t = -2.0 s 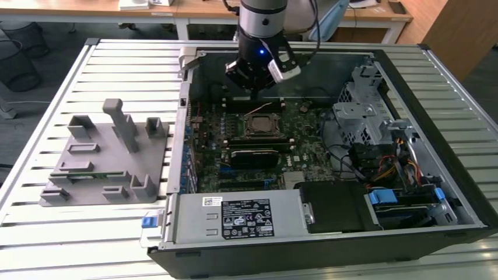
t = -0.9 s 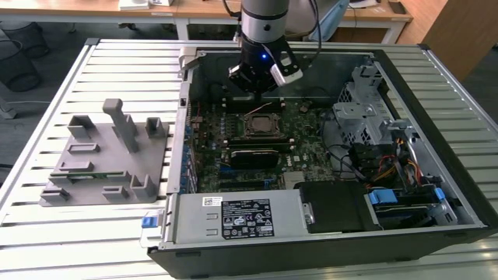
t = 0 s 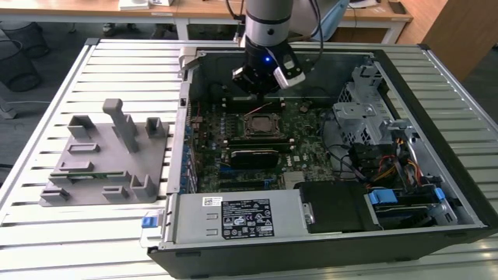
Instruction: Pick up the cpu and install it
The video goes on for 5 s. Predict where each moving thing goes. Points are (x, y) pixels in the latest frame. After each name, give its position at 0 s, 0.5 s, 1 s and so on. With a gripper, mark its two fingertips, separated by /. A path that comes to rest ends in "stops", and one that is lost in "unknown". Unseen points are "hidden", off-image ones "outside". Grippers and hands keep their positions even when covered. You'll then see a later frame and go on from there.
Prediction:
gripper: (259, 105)/(259, 105) (259, 106)/(258, 106) (259, 106)/(259, 106) (261, 106)/(260, 106) (261, 106)/(261, 106) (262, 106)/(262, 106) (263, 107)/(263, 107) (264, 109)/(264, 109) (265, 110)/(264, 110) stops

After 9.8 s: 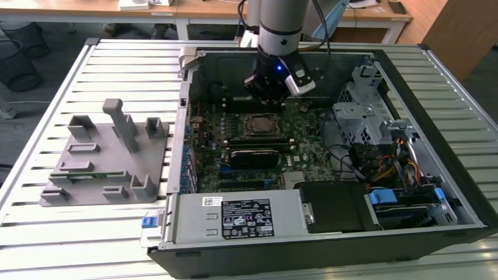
gripper: (268, 111)/(267, 111) (268, 112)/(267, 112) (268, 112)/(267, 112) (268, 112)/(267, 112) (268, 113)/(268, 113) (268, 115)/(268, 115) (268, 113)/(268, 113) (269, 110)/(269, 110) (270, 116)/(270, 116) (271, 121)/(271, 121) (270, 123)/(270, 123)

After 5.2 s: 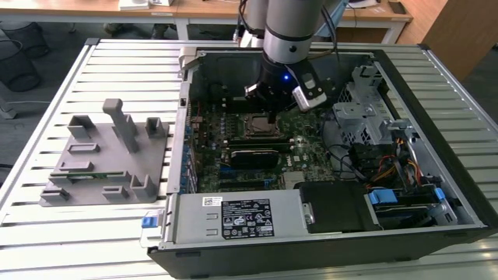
thin metal CPU socket lever: (275, 128) (275, 128) (274, 128) (272, 129) (270, 130) (267, 131) (266, 132) (265, 133) stops
gripper: (270, 123)/(270, 123) (270, 127)/(270, 127) (270, 130)/(270, 130) (263, 132)/(262, 132) (257, 133)/(257, 133) (256, 136)/(256, 136) (254, 138)/(254, 138) (253, 138)/(253, 138) (252, 138)/(251, 138) stops

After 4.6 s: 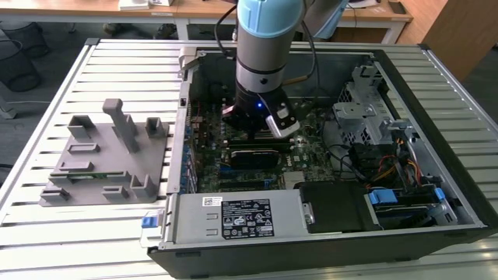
gripper: (250, 140)/(250, 140) (249, 139)/(248, 139) (247, 139)/(247, 139) (247, 140)/(247, 140) (246, 139)/(245, 139) (245, 139)/(245, 139) (244, 138)/(244, 138) (243, 137)/(243, 137) (243, 137)/(243, 137) (243, 134)/(243, 134) (243, 132)/(243, 132)

